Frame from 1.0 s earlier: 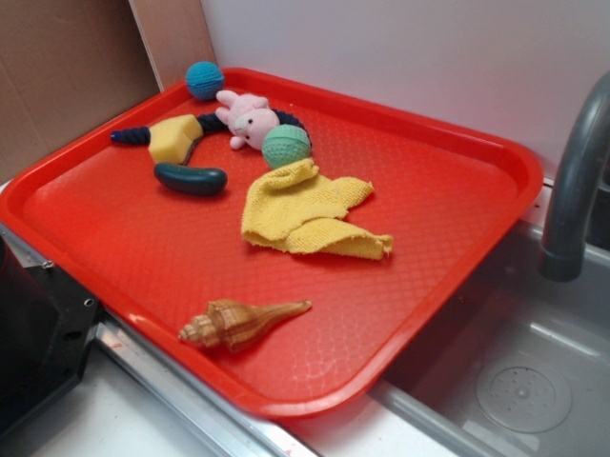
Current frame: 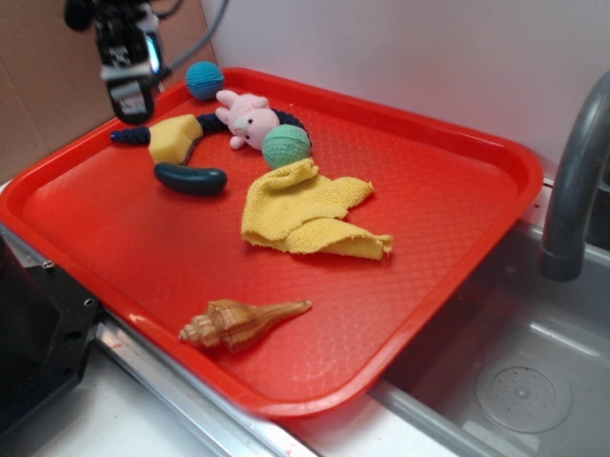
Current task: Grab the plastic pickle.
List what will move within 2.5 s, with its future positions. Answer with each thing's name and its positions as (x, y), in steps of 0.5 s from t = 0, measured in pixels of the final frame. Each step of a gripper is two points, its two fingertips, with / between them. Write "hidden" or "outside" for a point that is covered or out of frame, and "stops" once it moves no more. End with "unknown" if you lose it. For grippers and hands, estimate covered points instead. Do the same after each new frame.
dark green plastic pickle: (191, 179) (189, 180) (187, 181) (153, 143) (95, 79) (50, 28)
robot's right gripper: (150, 75)/(150, 109) (197, 142)/(186, 188) (202, 175)/(199, 214) (185, 162)/(186, 188) (106, 69)/(118, 93) (58, 38)/(89, 44)

